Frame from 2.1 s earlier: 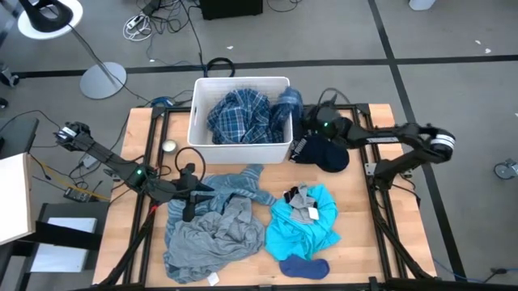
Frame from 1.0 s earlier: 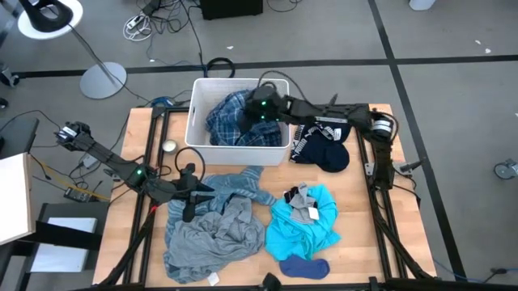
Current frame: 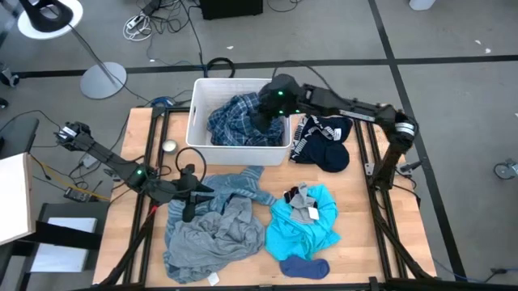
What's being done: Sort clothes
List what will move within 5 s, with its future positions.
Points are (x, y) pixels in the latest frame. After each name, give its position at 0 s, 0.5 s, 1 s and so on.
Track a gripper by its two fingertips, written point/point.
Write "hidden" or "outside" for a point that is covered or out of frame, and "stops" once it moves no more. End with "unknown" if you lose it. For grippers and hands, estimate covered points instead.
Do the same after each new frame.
grey shirt: (215, 240) (215, 240) (215, 240) (216, 241) (223, 237) (226, 188) (211, 91) (214, 133) (215, 137) stops
robot's left gripper: (214, 191)/(214, 198) (212, 201)/(212, 208) (208, 213)/(208, 220) (207, 223)/(209, 230) (219, 224)/(219, 225) (241, 143)/(241, 143) (186, 26)/(186, 26) (231, 98)/(231, 98) (248, 121)/(248, 121) (256, 125)/(258, 127) (259, 116)/(261, 120)
robot's right gripper: (252, 114)/(256, 109) (279, 149)/(282, 142) (298, 186)/(301, 180) (301, 194)/(304, 188) (302, 192)/(304, 186) stops

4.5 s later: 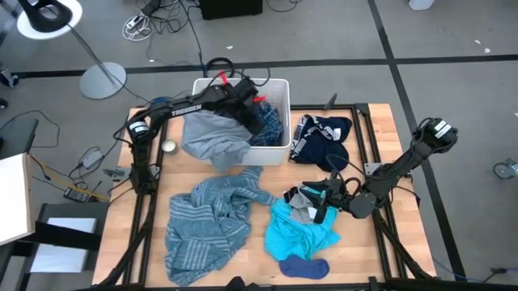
grey shirt: (216, 137) (217, 137) (219, 138) (219, 137) (219, 136) (222, 135) (236, 126) (247, 105) (251, 100) (247, 120) (247, 120)
robot's left gripper: (256, 125)/(258, 127) (259, 116)/(261, 120) (225, 126)/(227, 131) (202, 149)/(205, 154) (204, 148)/(206, 152) (211, 128)/(211, 128) (230, 81)/(230, 81) (249, 38)/(249, 38) (246, 70)/(246, 70) (244, 111)/(245, 112) (230, 114)/(232, 118)

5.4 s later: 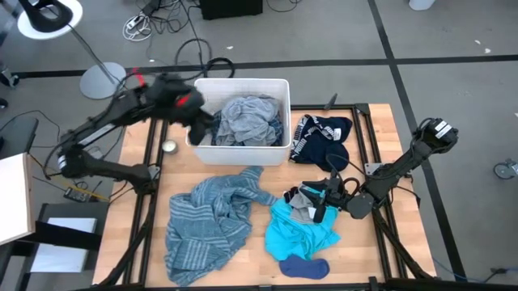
navy underwear with lettered waistband: (321, 142) (321, 142) (321, 142) (319, 143) (317, 143) (315, 140) (304, 121) (255, 107) (235, 124) (228, 130) (224, 132)
robot's left gripper: (214, 118)/(216, 123) (201, 162)/(201, 167) (215, 191)/(214, 196) (214, 193)/(213, 199) (214, 191)/(213, 196) (213, 194)/(213, 199) (215, 190)/(216, 195) (218, 192)/(218, 198) stops
robot's right gripper: (300, 189)/(303, 183) (300, 190)/(302, 184) (295, 167)/(299, 163) (306, 147)/(312, 144) (317, 148)/(328, 144) (313, 148)/(314, 148) (314, 104)/(315, 104) (261, 95)/(262, 93) (229, 121)/(232, 116) (244, 115)/(251, 105) (294, 161)/(301, 149)

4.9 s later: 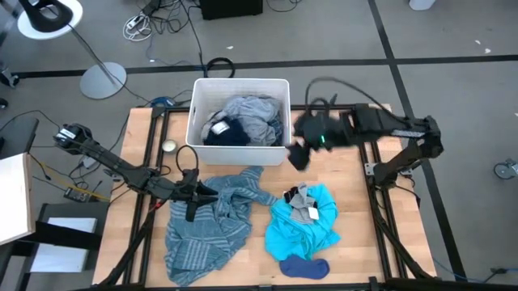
grey sock: (303, 205) (303, 205) (303, 205) (304, 203) (278, 149) (268, 109) (259, 131) stops
robot's right gripper: (285, 147)/(293, 136) (305, 198)/(313, 187) (298, 204)/(306, 195) (302, 189)/(302, 189) (276, 134)/(276, 134) (263, 79)/(264, 78) (250, 121)/(251, 120) (266, 123)/(270, 117) (286, 148)/(290, 141) (292, 193)/(297, 186) (287, 201)/(291, 195)

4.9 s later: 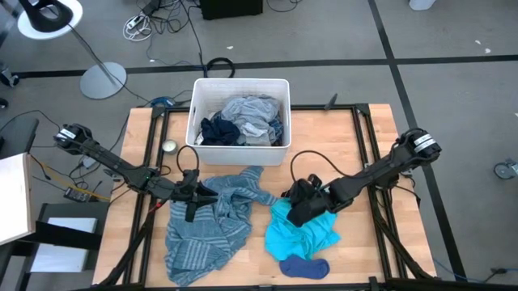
black striped sock: (301, 201) (299, 200) (270, 176) (252, 108) (252, 112) (252, 114) (252, 114) (252, 114) (252, 114) (252, 114) hidden
turquoise garment: (302, 224) (302, 224) (302, 224) (302, 224) (302, 224) (302, 224) (302, 224) (302, 224) (272, 210) (264, 184) (249, 151)
robot's right gripper: (289, 201)/(292, 195) (293, 200)/(294, 198) (271, 172)/(271, 172) (255, 100)/(256, 100) (255, 97)/(259, 93) (281, 132)/(286, 125) (312, 192)/(318, 185) (305, 220)/(313, 209) (275, 203)/(279, 199) (259, 165)/(259, 165) (242, 87)/(242, 86)

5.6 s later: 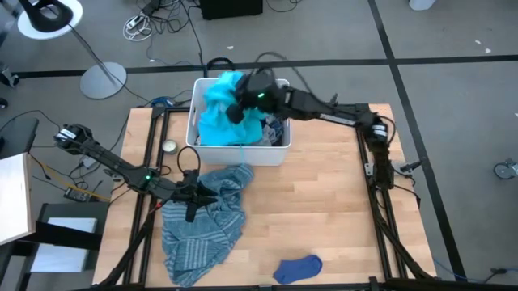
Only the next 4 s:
blue sock: (298, 269) (298, 269) (298, 269) (298, 269) (298, 269) (298, 269) (297, 269) (294, 260) (276, 204)
robot's right gripper: (233, 88)/(233, 88) (232, 128)/(234, 126) (233, 116)/(238, 111) (256, 142)/(259, 133) (289, 214)/(292, 204) (294, 254)/(295, 244) (296, 258)/(296, 248) (298, 262)/(298, 256) (286, 207)/(286, 207)

